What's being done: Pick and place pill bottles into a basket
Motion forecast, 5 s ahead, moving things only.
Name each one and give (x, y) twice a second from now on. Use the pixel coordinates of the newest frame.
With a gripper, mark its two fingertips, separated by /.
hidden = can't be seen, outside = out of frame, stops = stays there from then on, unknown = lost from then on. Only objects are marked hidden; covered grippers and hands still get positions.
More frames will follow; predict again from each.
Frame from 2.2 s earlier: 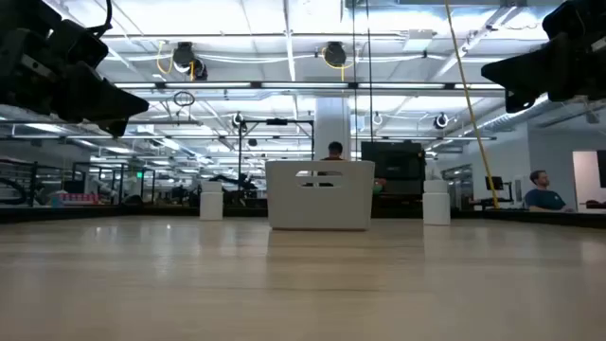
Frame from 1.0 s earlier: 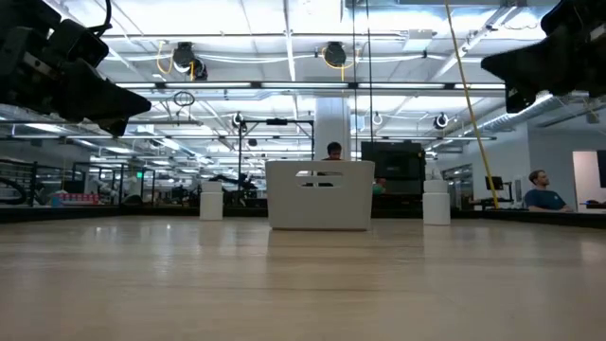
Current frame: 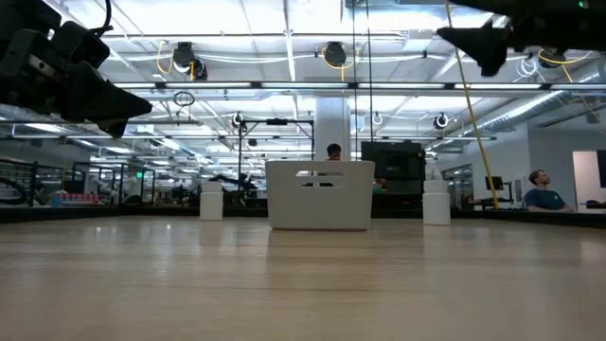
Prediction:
white pill bottle: (437, 203) (437, 203) (437, 203) (437, 203) (437, 203) (437, 203) (437, 202) (437, 202) (421, 173) (372, 97) (341, 80)
robot's right gripper: (449, 2)/(441, 34) (394, 78)/(412, 93) (395, 134)/(418, 141) (408, 162)/(430, 163) (423, 186)/(444, 185) (427, 200)/(448, 201) (428, 201)/(447, 201) (431, 201)/(444, 201) (422, 178)/(434, 180) (369, 75)/(377, 87) (325, 67)/(332, 80)

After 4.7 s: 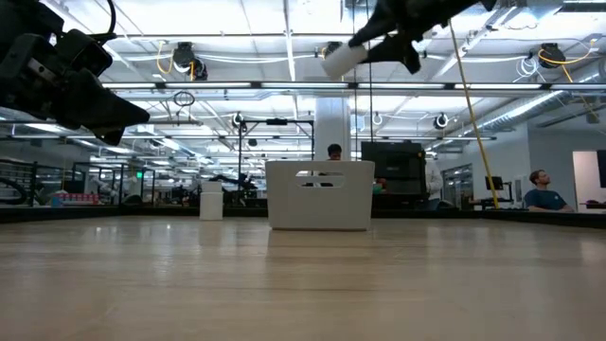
white pill bottle: (346, 59) (338, 95) (330, 131) (325, 161) (325, 186) (328, 198) stops
robot's left gripper: (147, 118)/(145, 116) (147, 118)/(145, 116) (147, 118)/(145, 116) (145, 125)/(143, 123) (145, 124)/(143, 122) (145, 124)/(143, 122) (145, 125)/(143, 123) (144, 128)/(142, 126) (154, 106)/(152, 104) (163, 104)/(162, 102) (168, 128)/(168, 126)
robot's right gripper: (350, 48)/(357, 63) (318, 99)/(327, 110) (314, 120)/(326, 126) (320, 157)/(331, 161) (327, 186)/(338, 189) (325, 188)/(336, 191) (320, 186)/(336, 191) (327, 167)/(340, 172) (345, 141)/(345, 141) (371, 127)/(371, 127) (449, 131)/(449, 131)

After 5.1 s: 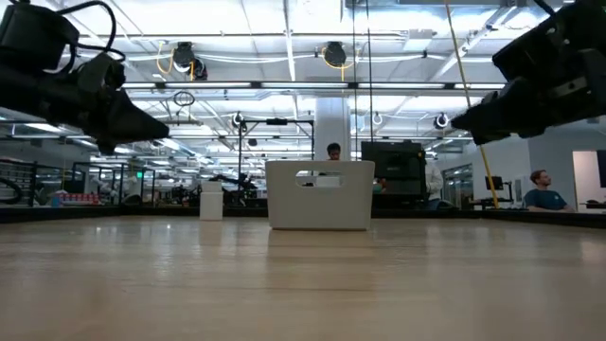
robot's left gripper: (169, 135)/(169, 132) (180, 141)/(185, 132) (206, 143)/(219, 135) (214, 159)/(229, 155) (213, 175)/(228, 170) (207, 177)/(221, 173) (208, 178)/(222, 175) (207, 180)/(221, 177) (202, 190)/(215, 188) (201, 196)/(215, 194) (208, 196)/(221, 193)
robot's right gripper: (453, 132)/(453, 132) (461, 145)/(461, 145) (461, 146)/(461, 146) (463, 149)/(462, 149) (467, 162)/(467, 162) (468, 165)/(468, 165) (470, 165)/(470, 165) (473, 167)/(472, 168) stops

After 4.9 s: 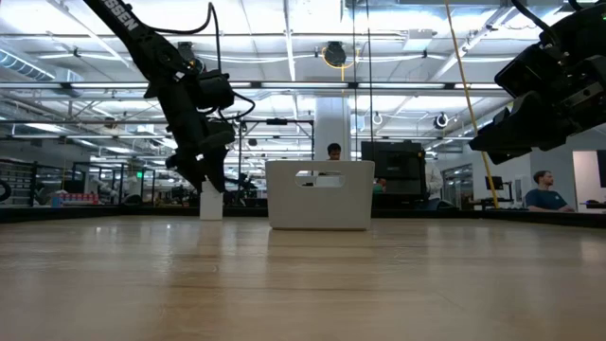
white pill bottle: (211, 201) (216, 200) (239, 158) (262, 117) (285, 76) (312, 64) (333, 134) (331, 186) (331, 197) stops
robot's left gripper: (209, 195)/(223, 192) (215, 194)/(222, 192) (221, 191)/(226, 189) (246, 135)/(249, 131) (285, 70)/(286, 60) (309, 62)/(309, 52) (330, 128)/(331, 123) (331, 174)/(331, 171) (335, 177)/(335, 174) (330, 153)/(330, 151) (294, 108)/(293, 104)
robot's right gripper: (476, 167)/(476, 167) (476, 169)/(476, 169) (476, 170)/(476, 170) (476, 170)/(476, 170) (476, 170)/(476, 170) (478, 173)/(477, 173) (477, 186)/(477, 186) stops

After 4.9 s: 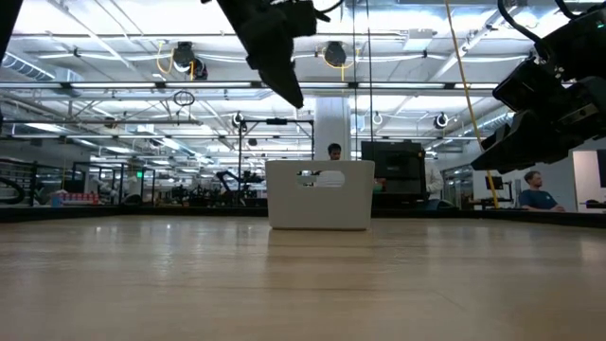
robot's left gripper: (301, 108)/(299, 104) (260, 122)/(260, 121) (188, 112)/(186, 110) (147, 148)/(143, 146) (125, 127)/(120, 124) (111, 82)/(104, 78) (130, 71)/(125, 68) stops
robot's right gripper: (478, 188)/(478, 188) (479, 189)/(478, 189) (471, 173)/(471, 173) (467, 169)/(467, 170) (472, 154)/(472, 154) (465, 127)/(465, 127) (467, 106)/(467, 106) outside/(467, 29) (471, 25)/(455, 66) outside outside

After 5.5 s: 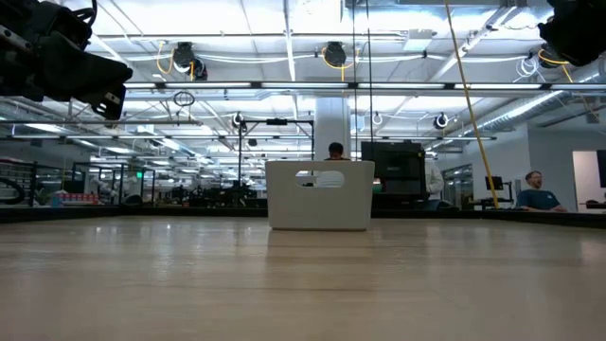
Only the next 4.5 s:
white pill bottle: hidden hidden hidden hidden (513, 131) (450, 79) (375, 35) (330, 36) (306, 73) (301, 99)
robot's right gripper: outside outside outside outside (596, 167)/outside (445, 73)/(455, 82) (378, 28)/(388, 36) (343, 31)/(350, 41) (308, 80)/(316, 85) (299, 93)/(306, 98)

